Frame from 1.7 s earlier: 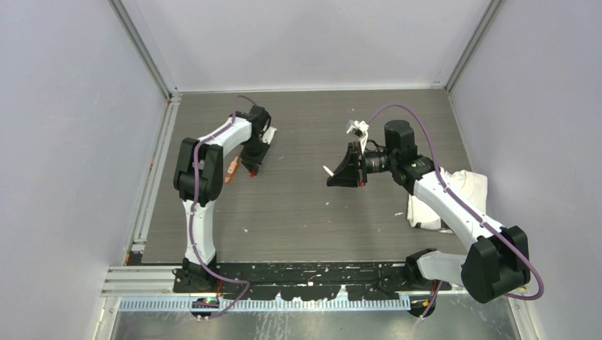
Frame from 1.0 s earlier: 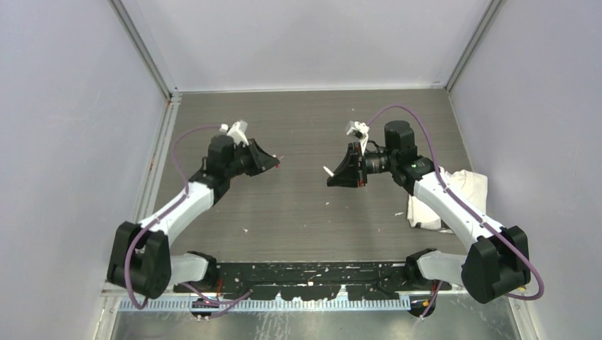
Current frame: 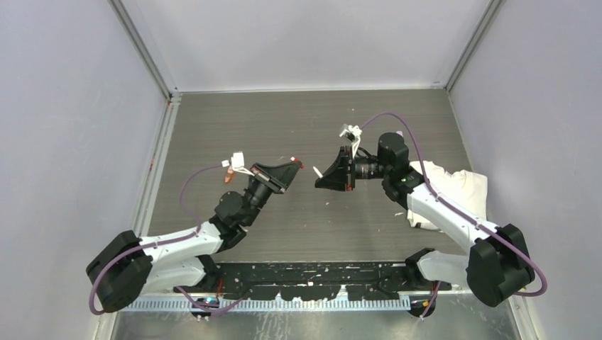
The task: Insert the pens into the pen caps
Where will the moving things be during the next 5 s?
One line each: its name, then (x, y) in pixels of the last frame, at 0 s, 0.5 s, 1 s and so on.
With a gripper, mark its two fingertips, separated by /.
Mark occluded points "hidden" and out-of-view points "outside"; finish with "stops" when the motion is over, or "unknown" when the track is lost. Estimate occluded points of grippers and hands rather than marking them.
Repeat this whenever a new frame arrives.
red pen cap: (298, 163) (300, 163) (303, 163) (304, 164) (306, 165) (310, 166) (316, 166) stops
robot's left gripper: (297, 161)/(299, 161) (300, 160)/(301, 159) (302, 161)/(303, 160) (305, 161)/(306, 161) (306, 162)/(307, 162) (310, 166)/(311, 166) (321, 166)/(322, 167) (319, 168)/(321, 169) (317, 176)/(322, 180) (301, 166)/(313, 177) (300, 154)/(316, 156)

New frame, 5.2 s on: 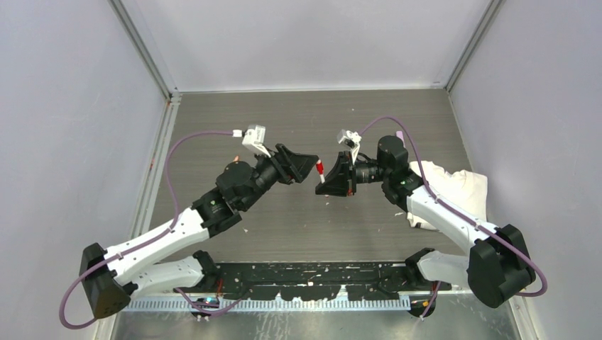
red pen cap: (320, 167) hidden hidden (321, 169) (324, 176) (327, 183) (330, 192) (335, 196) (337, 199) (335, 198) (332, 173)
thin white pen: (324, 182) (324, 182) (324, 182) (324, 183) (329, 191) (333, 198) (338, 204) (342, 209) (343, 213) (341, 210) (340, 185)
robot's left gripper: (302, 155)/(317, 156) (314, 158)/(327, 158) (318, 158)/(328, 159) (323, 160)/(325, 160) (328, 170)/(330, 170) (331, 179)/(333, 179) (334, 187)/(336, 187) (340, 191)/(342, 191) (341, 196)/(343, 197) (338, 194)/(341, 194) (333, 217)/(345, 228)
robot's right gripper: (315, 190)/(315, 188) (315, 190)/(315, 188) (316, 190)/(316, 188) (316, 190)/(316, 188) (321, 196)/(322, 194) (327, 203)/(327, 201) (334, 209)/(334, 207) (337, 212)/(338, 210) (336, 216)/(336, 214) (333, 213)/(333, 212) (332, 184)/(333, 182)

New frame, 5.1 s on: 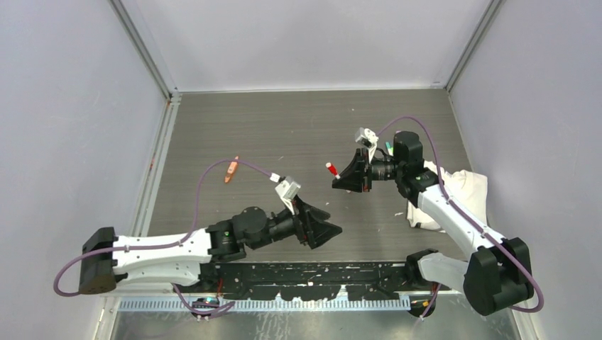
thin white pen: (340, 181) (345, 185) (346, 183) (360, 172) (376, 167) (389, 163) (390, 165) (390, 165) hidden hidden hidden
robot's left gripper: (330, 215)/(341, 228) (306, 223)/(320, 245) (309, 224)/(325, 245) (308, 226)/(324, 245) (305, 225)/(322, 244) (305, 224)/(321, 243) (298, 206)/(316, 220) (267, 174)/(290, 178) (238, 166)/(262, 166) (224, 174)/(241, 172) (227, 172)/(239, 171)
robot's right gripper: (332, 184)/(333, 181) (336, 189)/(336, 187) (340, 187)/(340, 185) (365, 162)/(368, 160) (383, 162)/(386, 161) (386, 165)/(391, 163) (385, 158)/(395, 156) (371, 150)/(384, 139) (344, 184)/(353, 163) (341, 193)/(348, 172) (341, 194)/(348, 173)

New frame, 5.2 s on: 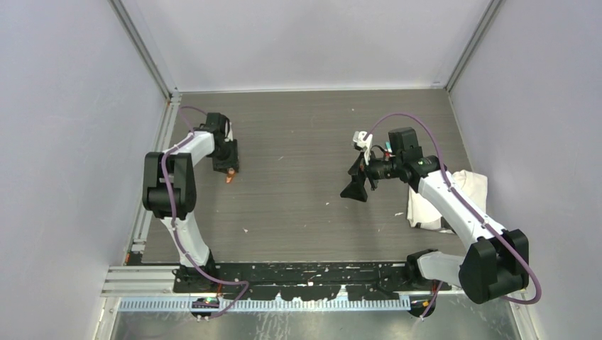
orange highlighter: (231, 170) (241, 178) (267, 188) (296, 197) (314, 201) (314, 196) (314, 192) (318, 202) (319, 209) stops
robot's left gripper: (228, 172)/(238, 171) (232, 173)/(238, 172) (262, 189)/(268, 188) (300, 198)/(306, 200) (312, 196)/(318, 198) (312, 195)/(318, 196) (311, 197)/(324, 201) (298, 198)/(310, 213) (306, 203)/(315, 213) (313, 197)/(319, 203) (316, 194)/(320, 197)
robot's right gripper: (341, 194)/(348, 173) (341, 194)/(347, 172) (331, 183)/(340, 169) (319, 172)/(330, 168) (311, 188)/(321, 184) (313, 191)/(315, 190) (313, 194)/(314, 193) (317, 202)/(317, 200) (317, 208)/(317, 206) stops

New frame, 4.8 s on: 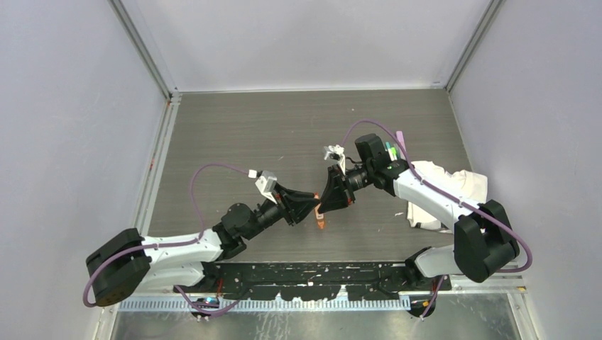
orange highlighter: (320, 211) (318, 210) (316, 209) (308, 201) (312, 201) (313, 197) (310, 196) (303, 192) (296, 188) (299, 189) (303, 186)
robot's left gripper: (314, 194)/(319, 198) (320, 195)/(321, 196) (315, 193)/(316, 193) (302, 184)/(303, 185) (308, 185)/(309, 186) (308, 181)/(309, 182) (305, 180)/(306, 181) (304, 182)/(305, 182) (290, 176)/(291, 176) (295, 177)/(296, 177) (299, 174)/(300, 174)
robot's right gripper: (318, 210)/(317, 208) (318, 211)/(317, 208) (319, 215)/(316, 205) (322, 220)/(317, 203) (317, 217)/(314, 203) (316, 213)/(315, 205) (315, 211)/(314, 205) (317, 205)/(319, 193) (319, 205)/(318, 194) (305, 201)/(306, 196) (302, 199)/(304, 195)

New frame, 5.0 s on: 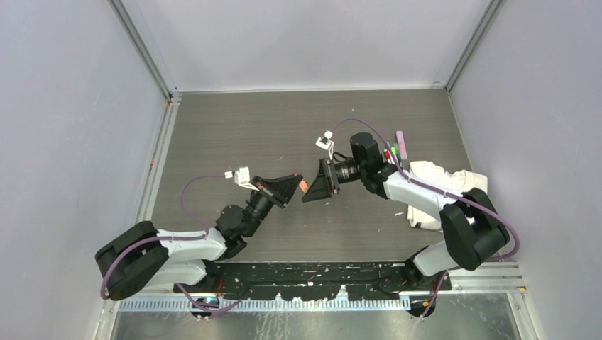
robot's left gripper: (299, 174)/(299, 174) (304, 175)/(305, 175) (304, 173)/(304, 173) (288, 174)/(295, 176) (282, 186)/(294, 187) (302, 187)/(313, 193) (312, 181)/(319, 186) (315, 177)/(320, 181) (316, 177)/(319, 180) (311, 175)/(314, 178) (308, 174)/(312, 176)
robot's right gripper: (302, 199)/(305, 196) (302, 195)/(303, 192) (303, 193)/(303, 192) (305, 197)/(305, 196) (314, 200)/(314, 198) stops

